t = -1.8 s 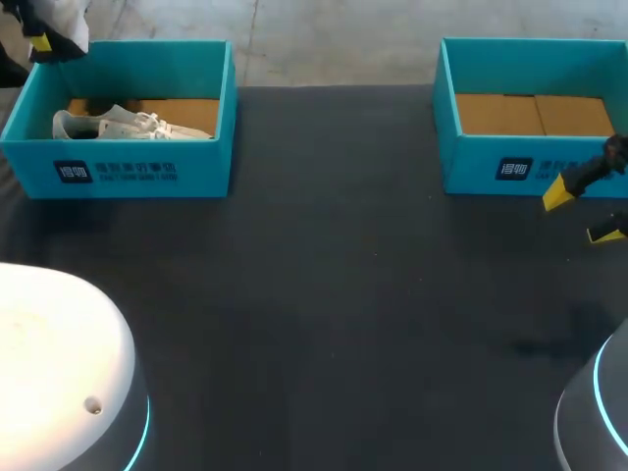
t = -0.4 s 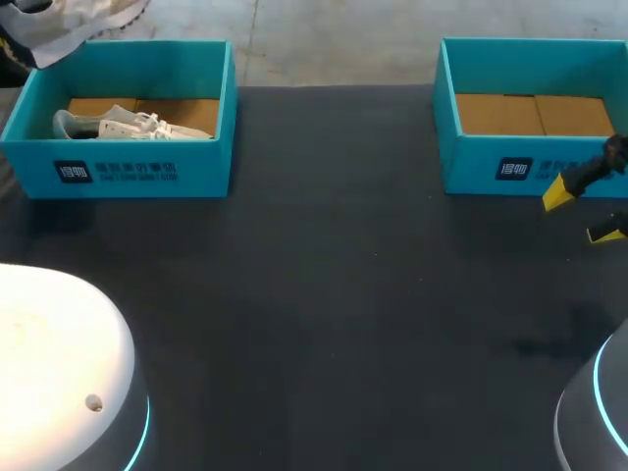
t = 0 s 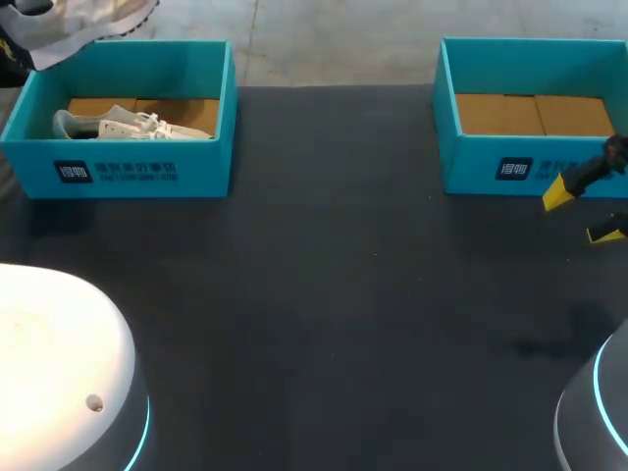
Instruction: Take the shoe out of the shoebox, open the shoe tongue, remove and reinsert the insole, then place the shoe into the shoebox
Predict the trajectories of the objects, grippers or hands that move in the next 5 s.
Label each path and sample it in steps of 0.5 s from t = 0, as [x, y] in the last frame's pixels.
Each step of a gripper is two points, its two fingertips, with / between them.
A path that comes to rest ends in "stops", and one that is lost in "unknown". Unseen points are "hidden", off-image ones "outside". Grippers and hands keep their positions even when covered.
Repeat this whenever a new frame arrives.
beige and white sneaker: [76, 17] [80, 15] [83, 27] [87, 37] [101, 42] [122, 51] [126, 55] [127, 59] [117, 52] [129, 65] [135, 74]
robot's left gripper: [11, 37]/[0, 40] [12, 33]/[1, 35] [11, 29]/[1, 28] [14, 35]/[5, 34] [27, 31]/[18, 30] [53, 47]/[44, 45] [57, 50]/[48, 48] [58, 54]/[49, 53] [48, 46]/[39, 45] [59, 60]/[50, 58] [66, 70]/[57, 69]

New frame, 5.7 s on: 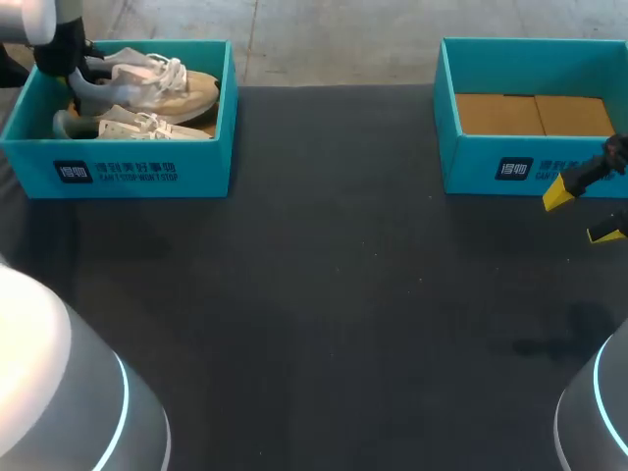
robot's left gripper: [77, 83]/[68, 82] [82, 93]/[74, 92] [87, 95]/[73, 93] [99, 88]/[58, 83] [94, 70]/[53, 69] [89, 54]/[46, 55] [83, 52]/[39, 54] [67, 58]/[22, 59] [55, 86]/[8, 86] [55, 92]/[8, 92] [67, 111]/[20, 111]

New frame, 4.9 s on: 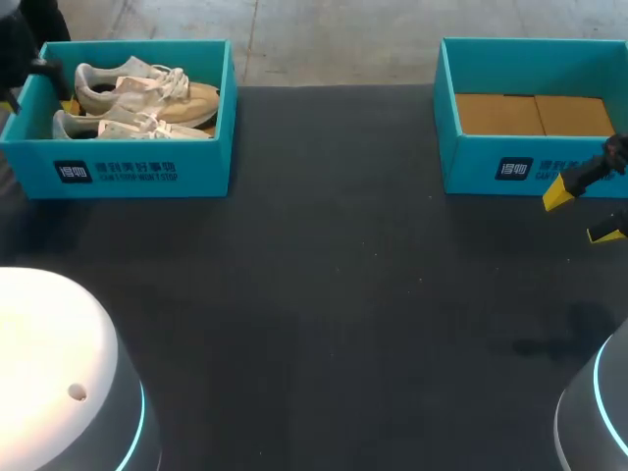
white sneaker with black logo: [132, 135] [132, 135] [132, 135] [132, 135] [134, 135] [136, 135] [134, 131] [128, 125] [118, 115] [107, 100] [97, 85]
robot's left gripper: [65, 109]/[17, 110] [74, 118]/[28, 118] [77, 127]/[32, 125] [79, 137]/[42, 135] [80, 144]/[50, 142] [68, 144]/[58, 143] [69, 141]/[61, 140] [58, 134]/[50, 132] [45, 113]/[37, 112] [32, 94]/[24, 93] [17, 75]/[10, 73]

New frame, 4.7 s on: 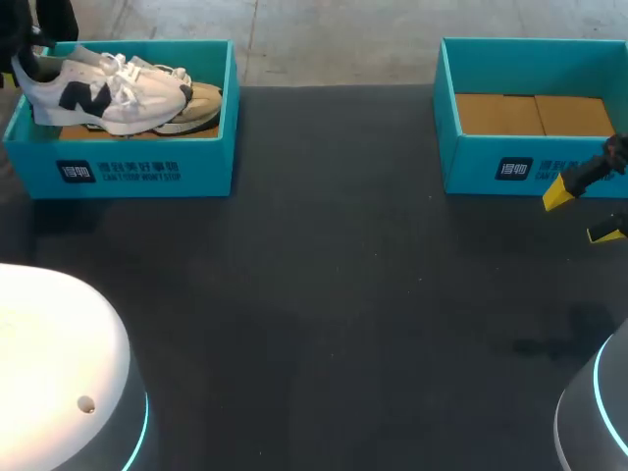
white sneaker with black logo: [102, 93] [94, 80] [85, 67] [111, 111] [115, 130] [135, 164] [181, 213] [223, 247] [262, 277] [288, 289] [306, 289]
robot's left gripper: [27, 86]/[18, 85] [8, 65]/[0, 64] outside [21, 102]/[12, 100] [25, 123]/[17, 122] [40, 136]/[32, 134] [92, 183]/[84, 181] [133, 216]/[125, 213] [176, 241]/[169, 238] [207, 250]/[200, 247] [224, 252]/[217, 249]

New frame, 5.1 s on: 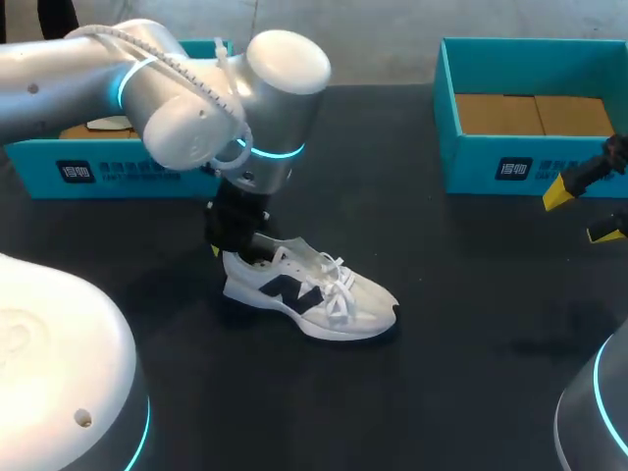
robot's left gripper: [225, 253]/[218, 250] [230, 258]/[222, 256] [250, 252]/[208, 239] [239, 237]/[187, 225] [213, 196]/[159, 197] [193, 178]/[140, 192] [184, 178]/[132, 194] [184, 180]/[131, 195] [171, 188]/[120, 217] [154, 200]/[118, 243] [138, 212]/[116, 258]

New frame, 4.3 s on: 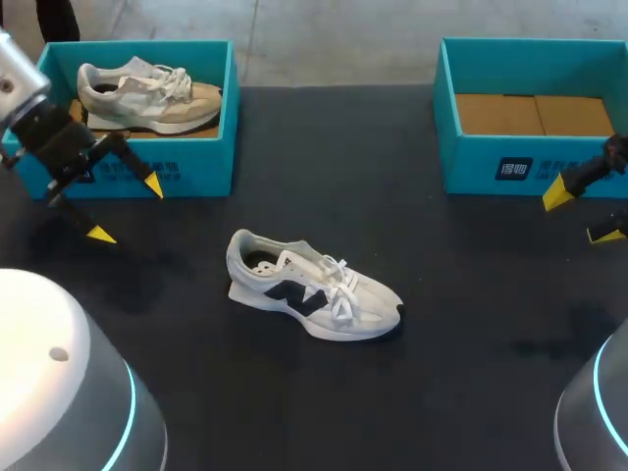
robot's left gripper: [159, 199]/[116, 238] [145, 209]/[118, 255] [131, 229]/[116, 273] [131, 225]/[114, 267] [132, 224]/[114, 264] [132, 224]/[114, 264] [154, 222]/[134, 261] [187, 227]/[168, 265] [210, 230]/[192, 269] [234, 237]/[215, 275] [248, 242]/[227, 279]

